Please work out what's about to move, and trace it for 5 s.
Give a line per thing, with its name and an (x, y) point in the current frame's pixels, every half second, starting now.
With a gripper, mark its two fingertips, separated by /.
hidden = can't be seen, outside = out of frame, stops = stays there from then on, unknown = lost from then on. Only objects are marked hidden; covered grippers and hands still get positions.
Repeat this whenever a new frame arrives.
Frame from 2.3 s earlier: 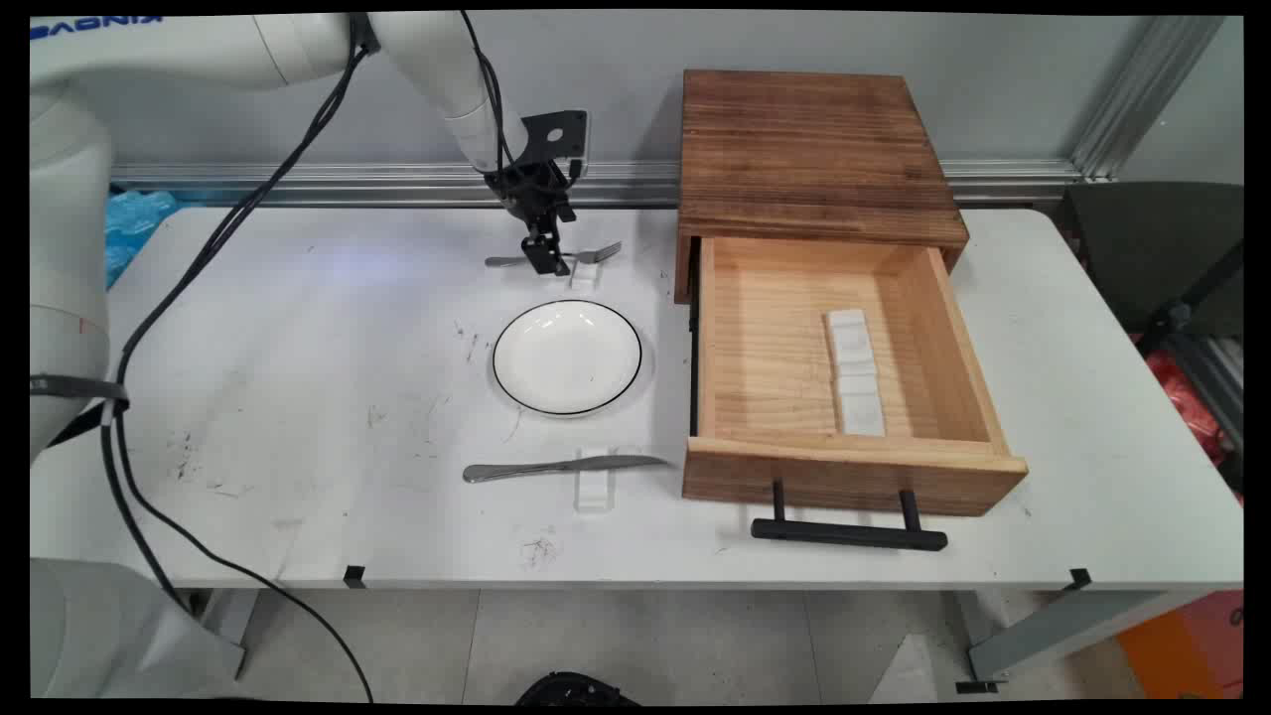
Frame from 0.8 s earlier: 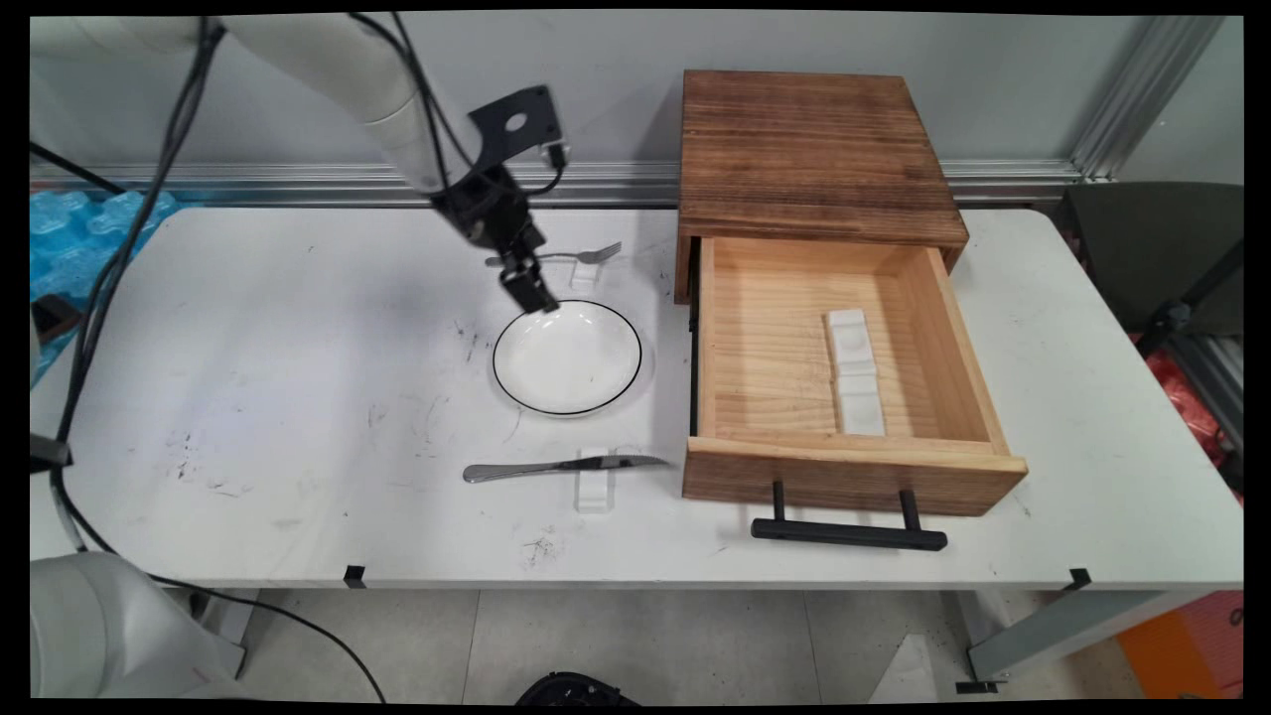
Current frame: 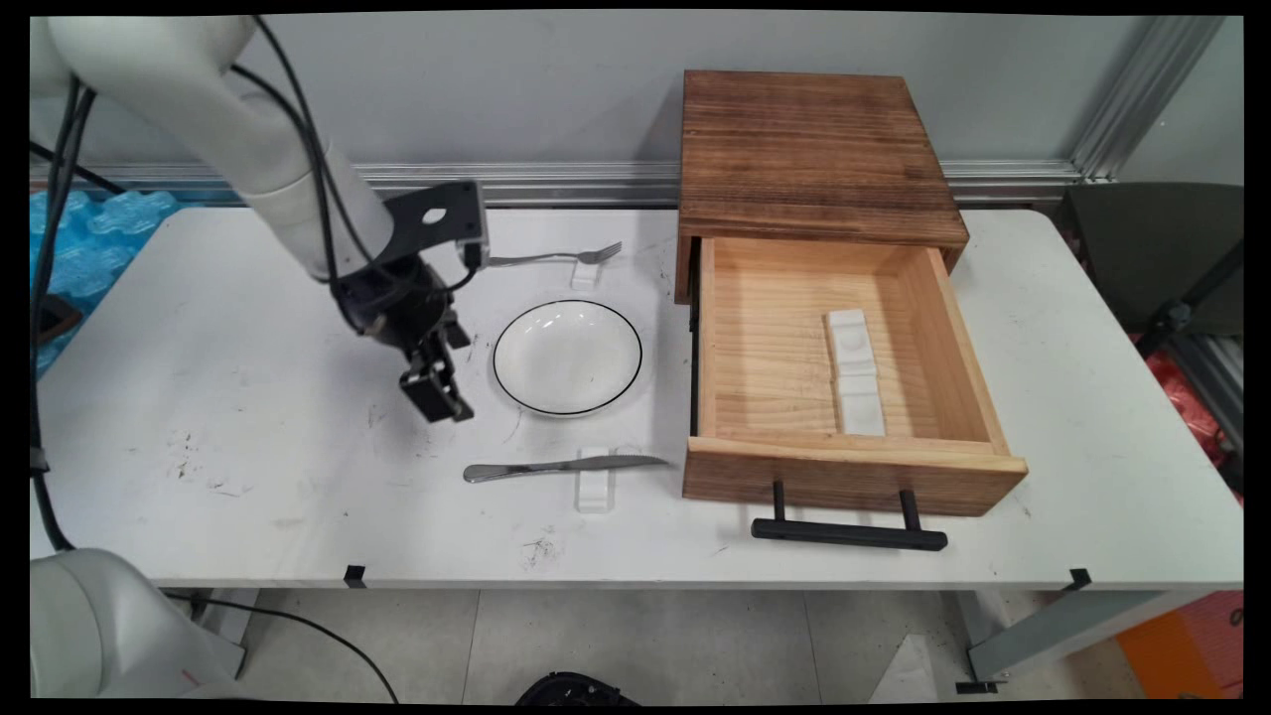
black robot gripper: (463, 415)/(463, 342) (442, 444)/(440, 369) (437, 459)/(437, 383) (475, 471)/(478, 393) (512, 483)/(518, 403) (526, 495)/(532, 413) (535, 498)/(541, 418) (542, 498)/(548, 420) (545, 498)/(551, 425) (548, 487)/(553, 438) (550, 473)/(552, 459)

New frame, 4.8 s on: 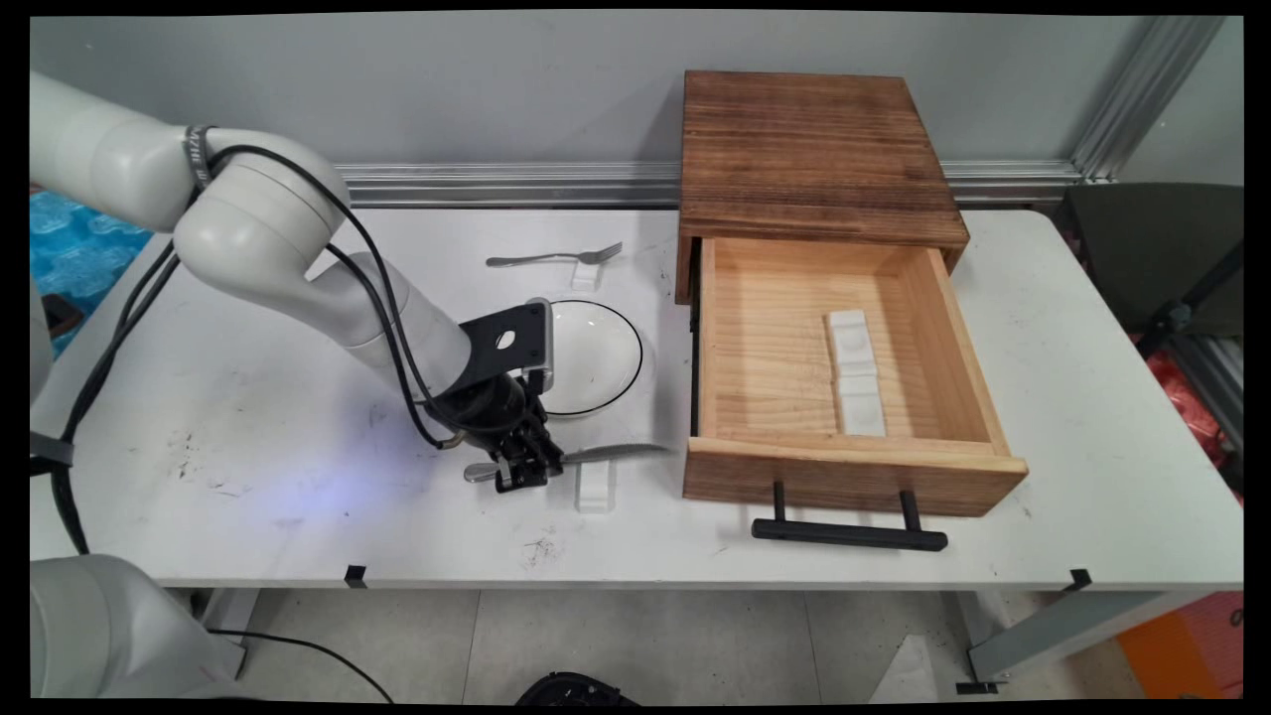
silver table knife: (566, 459) (562, 464) (560, 459) (549, 436) (538, 412) (553, 377) (603, 340) (667, 320) (744, 323) (794, 331) (816, 347)
black robot gripper: (552, 471)/(554, 457) (548, 476)/(550, 462) (548, 471)/(550, 457) (537, 446)/(539, 433) (526, 422)/(528, 408) (544, 387)/(544, 373) (593, 352)/(593, 338) (654, 332)/(654, 318) (726, 335)/(726, 321) (776, 343)/(776, 329) (797, 359)/(797, 345)

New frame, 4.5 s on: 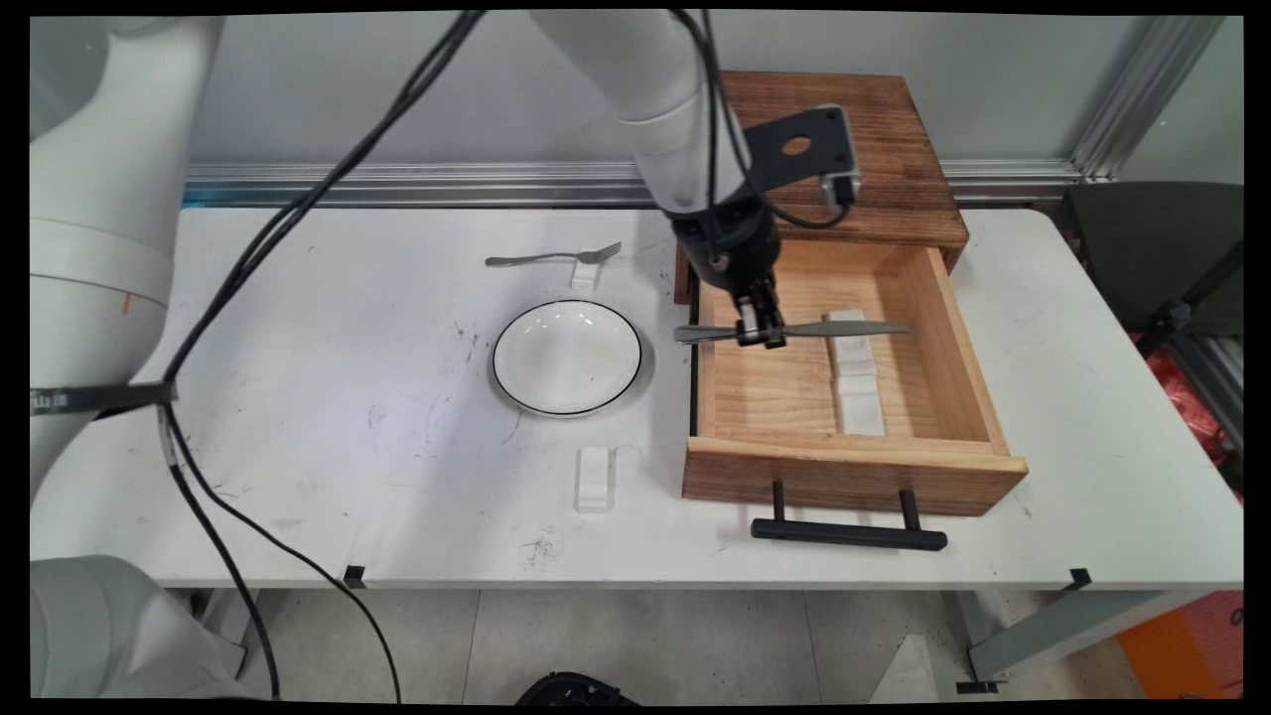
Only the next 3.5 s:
silver table knife: (792, 330) (815, 346) (837, 362) (850, 376) (846, 385) (843, 394) (840, 401) (838, 405)
black robot gripper: (775, 342)/(775, 328) (795, 358)/(795, 344) (816, 374)/(816, 360) (828, 388)/(828, 374) (824, 397)/(824, 383) (821, 406)/(821, 392) (818, 413)/(818, 399) (816, 417)/(816, 403)

